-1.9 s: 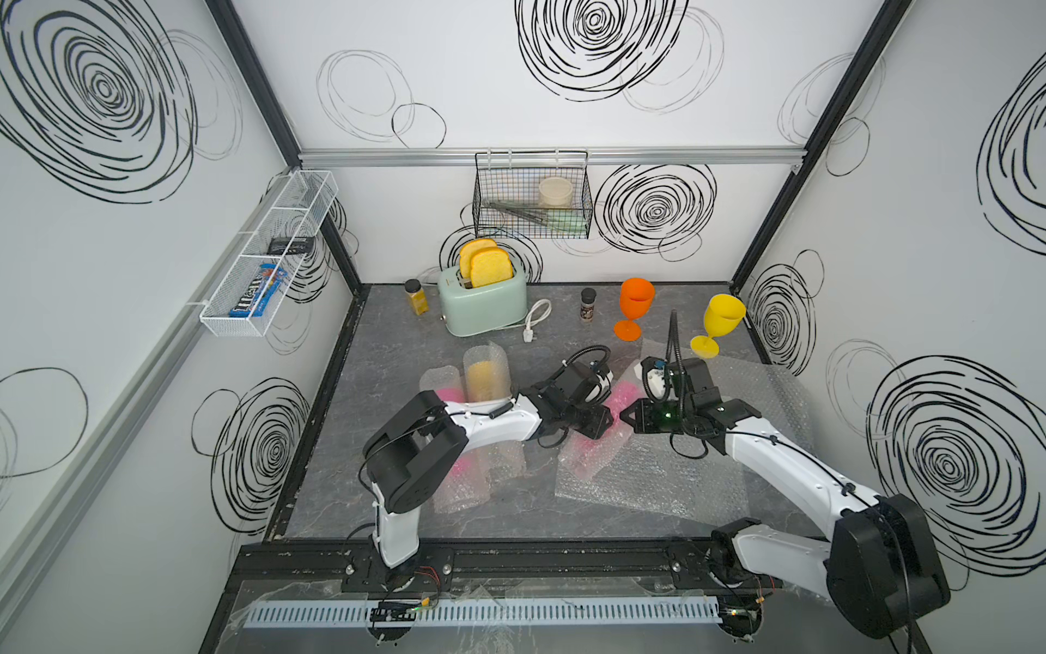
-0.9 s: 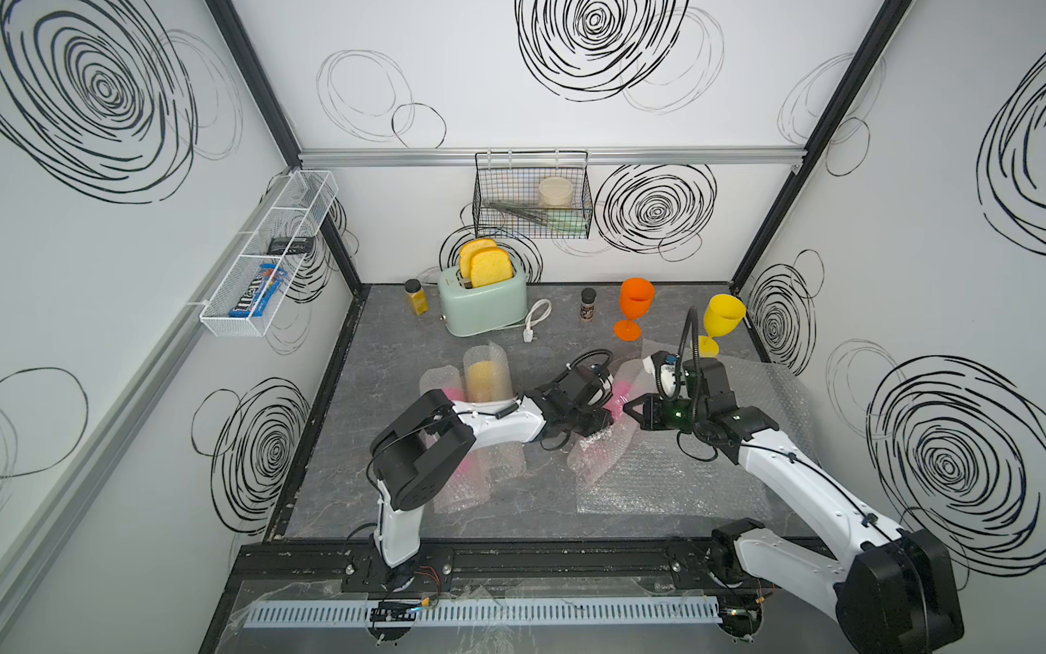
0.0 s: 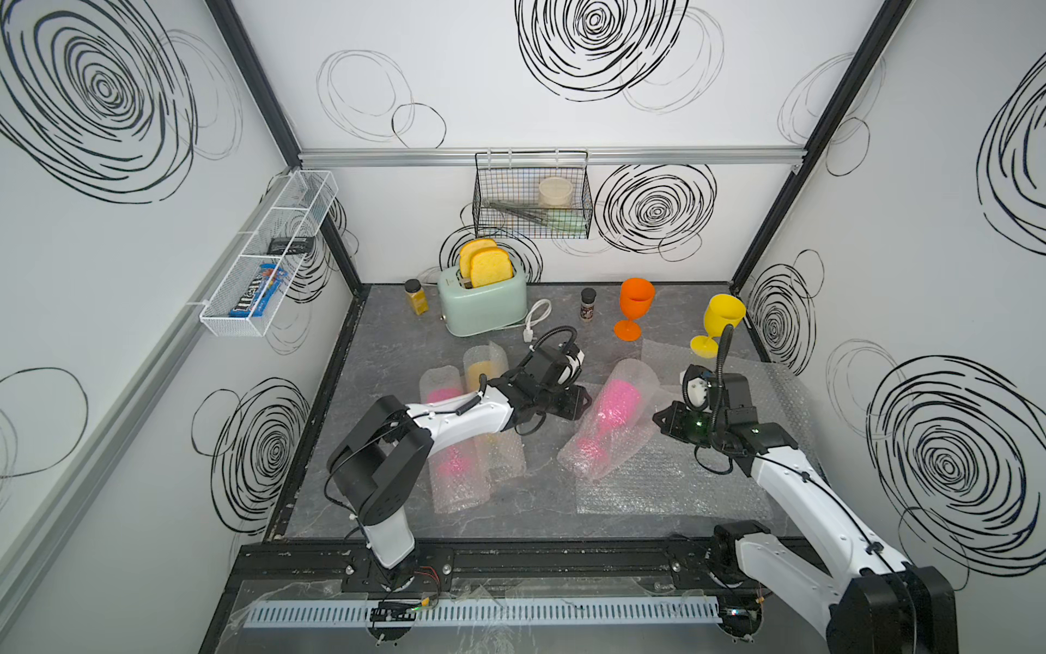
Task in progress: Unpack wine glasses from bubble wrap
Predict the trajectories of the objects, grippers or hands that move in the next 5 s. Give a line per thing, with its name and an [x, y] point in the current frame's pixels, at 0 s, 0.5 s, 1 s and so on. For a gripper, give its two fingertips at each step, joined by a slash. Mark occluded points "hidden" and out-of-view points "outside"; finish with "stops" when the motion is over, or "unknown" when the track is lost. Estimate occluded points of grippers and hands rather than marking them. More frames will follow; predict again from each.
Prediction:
pink wine glass: [610, 415] [610, 410] [611, 405] [617, 404] [619, 404] [621, 405] [625, 407] [633, 412] [640, 417] stops
clear bubble wrap sheet: [611, 422] [633, 416] [654, 410] [664, 416] stops
left gripper: [590, 401]/[580, 419] [591, 400]/[581, 418] [591, 399]/[582, 417] [594, 400]/[583, 418] [607, 418]/[592, 434] [623, 448]/[605, 462] [625, 451]/[607, 466] [608, 431]/[595, 447] [601, 412]/[592, 431] [604, 408]/[593, 427] [596, 407]/[586, 425]
right gripper: [652, 415]/[654, 420] [691, 404]/[692, 412] [731, 393]/[731, 404] [719, 377]/[721, 392] [654, 371]/[658, 386] [606, 361]/[612, 371] [603, 363]/[613, 373] [623, 372]/[631, 383] [652, 382]/[662, 395] [663, 399]/[674, 415] [655, 405]/[668, 422]

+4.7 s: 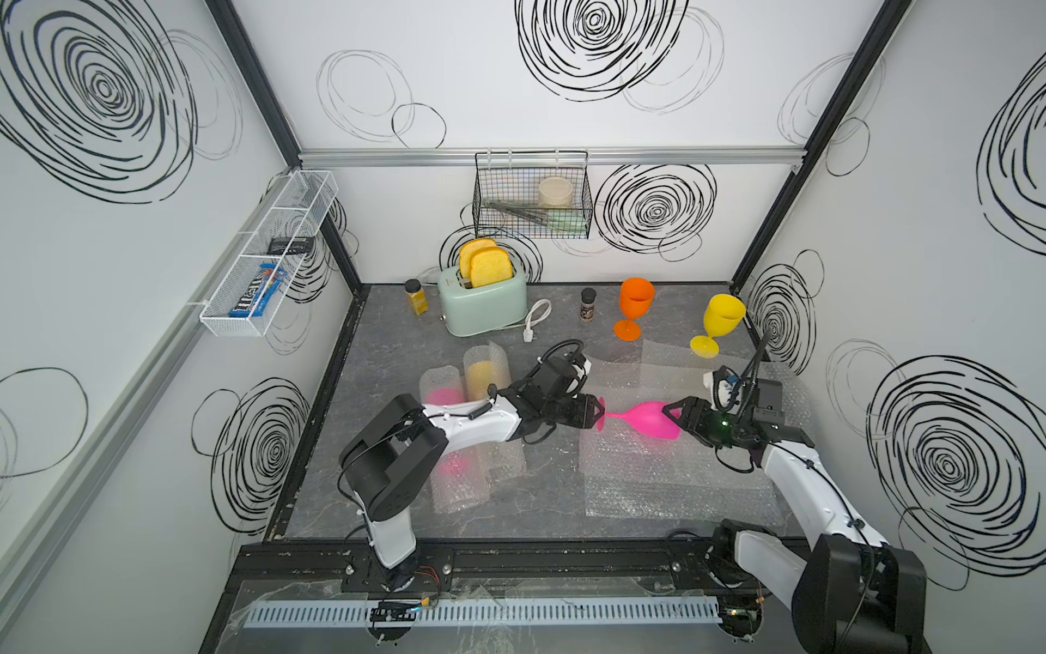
pink wine glass: [642, 419] [637, 419] [636, 422] [628, 401] [603, 358] [599, 316] [612, 324] stops
left gripper: [605, 409]/[593, 427] [590, 405]/[582, 423] [590, 407]/[580, 425] [566, 387]/[556, 406] [542, 377]/[530, 399] [531, 383]/[520, 404] [530, 384]/[519, 406] [529, 384]/[518, 407] [530, 385]/[519, 408] [527, 384]/[516, 407] [515, 380]/[506, 402]
right gripper: [664, 407]/[675, 423] [649, 404]/[664, 422] [642, 407]/[659, 423] [631, 389]/[644, 404] [599, 350]/[609, 361] [586, 316]/[596, 319] [601, 319]/[611, 321] [606, 322]/[616, 323] [603, 316]/[614, 318] [601, 306]/[613, 314] [595, 305]/[608, 323]

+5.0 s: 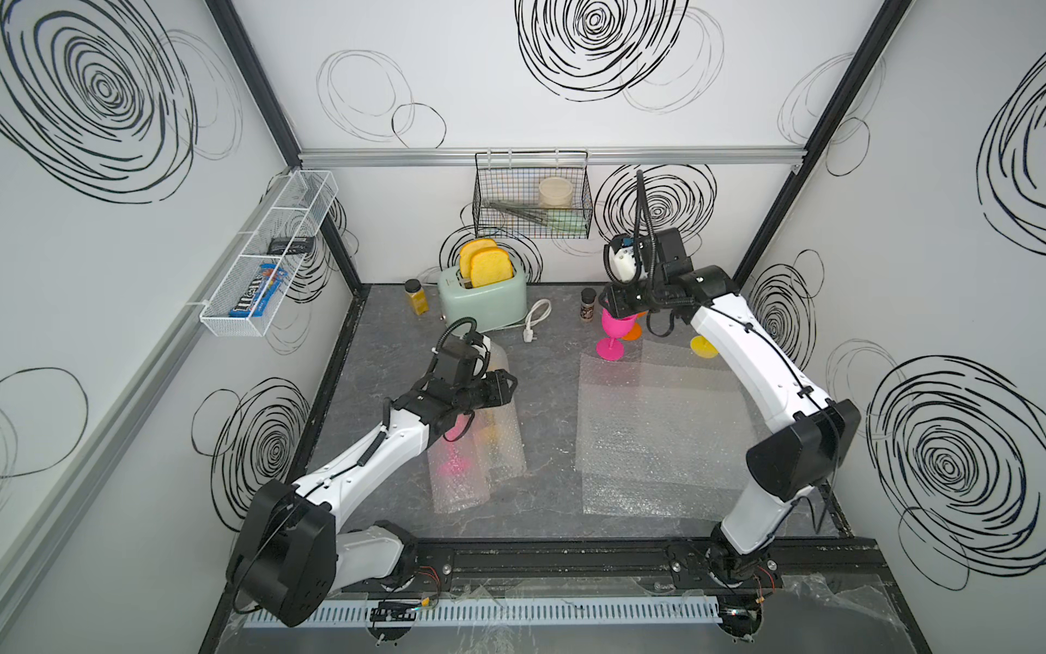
amber wine glass: [489, 397] [489, 397] [489, 397] [490, 397] [496, 398] [511, 404] [539, 417] [546, 420] [548, 420] [552, 420] [557, 418]
clear bubble wrap sheet: [494, 412] [494, 412] [494, 412] [499, 412] [502, 413] [516, 419] [547, 432] [557, 436] stops
left gripper: [518, 379]/[508, 402] [477, 386]/[472, 405] [469, 391]/[464, 410] [471, 389]/[466, 409] [472, 389]/[468, 409] [481, 390]/[475, 410] [495, 393]/[487, 413] [516, 402]/[508, 422] [532, 401]/[524, 421] [542, 390]/[534, 409] [552, 385]/[543, 404]
right gripper: [600, 299]/[613, 317] [525, 391]/[541, 405] [481, 412]/[497, 428] [497, 422]/[508, 433] [511, 423]/[520, 432] [534, 420]/[541, 430] [560, 424]/[569, 439] [562, 430]/[575, 445] [565, 431]/[577, 446] [569, 433]/[582, 449] [575, 426]/[588, 444]

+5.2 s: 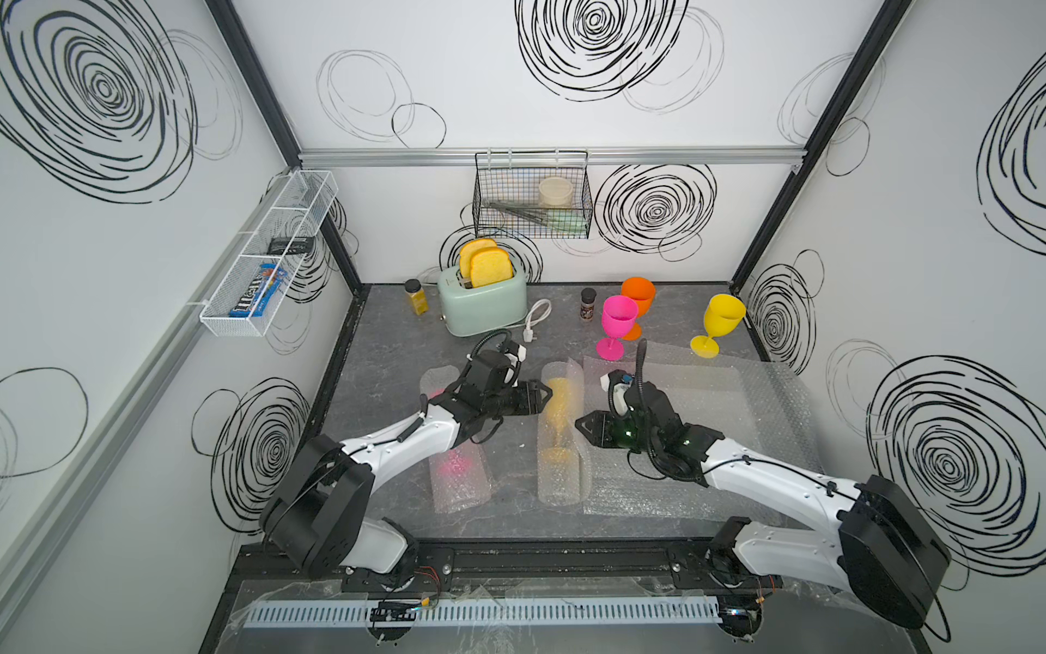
left gripper: [552, 391]/[543, 410] [549, 421]/[540, 440] [549, 439]/[538, 458] [555, 439]/[543, 458] [567, 438]/[555, 455] [574, 437]/[562, 454] [573, 438]/[562, 454] [569, 437]/[559, 452] [565, 434]/[555, 450] stops
right gripper: [575, 422]/[588, 441] [560, 429]/[574, 447] [553, 435]/[567, 452] [562, 438]/[572, 454] [571, 433]/[579, 449] [575, 424]/[584, 442] [578, 421]/[588, 439] [582, 423]/[592, 441] [578, 424]/[589, 443] [569, 426]/[581, 446] [563, 425]/[574, 443]

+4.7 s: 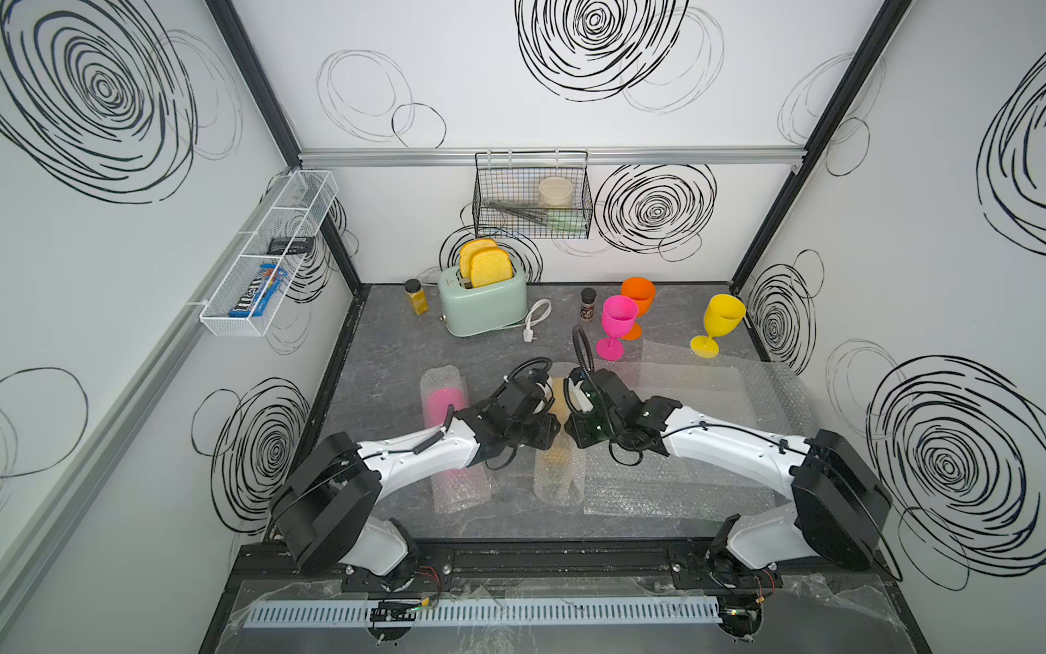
clear bubble wrap sheet: [561, 435] [561, 435] [559, 433] [560, 432] [561, 430] [580, 424] [601, 419] [628, 419] [634, 436] stops
right gripper: [565, 427]/[579, 446] [562, 423]/[572, 441] [564, 428]/[570, 441] [567, 424]/[572, 435] [570, 408]/[577, 420] [603, 399]/[609, 411] [641, 391]/[646, 404] [695, 389]/[695, 404] [683, 394]/[690, 414] [667, 388]/[677, 412] [646, 388]/[659, 411]

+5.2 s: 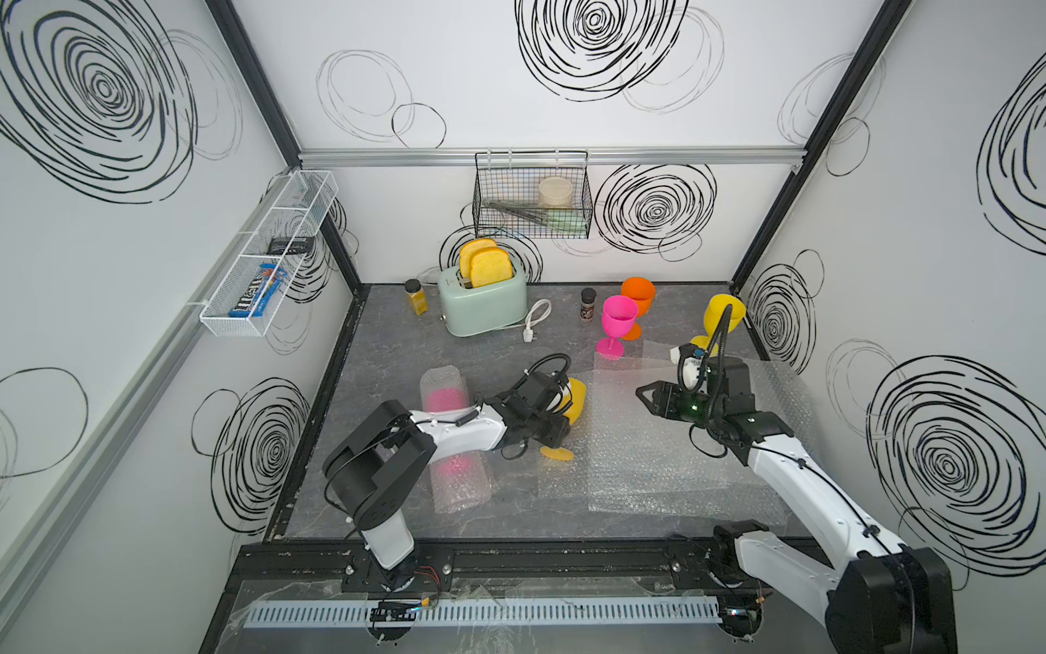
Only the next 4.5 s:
amber wine glass: [565, 415] [569, 426] [568, 427] [563, 429] [555, 429] [553, 419] [560, 383] [572, 334] [571, 327] [574, 335]
clear bubble wrap sheet: [634, 438] [630, 438] [629, 438] [622, 440] [609, 444] [599, 445] stops
left gripper: [570, 428]/[557, 448] [572, 438]/[555, 459] [571, 437]/[554, 458] [566, 437]/[549, 458] [558, 438]/[539, 459] [545, 422]/[527, 445] [524, 394]/[509, 420] stops
right gripper: [636, 389]/[651, 412] [604, 397]/[623, 416] [586, 391]/[605, 408] [579, 399]/[594, 411] [572, 409]/[584, 417] [569, 408]/[578, 415] [569, 379]/[578, 388] [569, 338]/[581, 347] [563, 341]/[575, 344] [562, 347]/[575, 349]

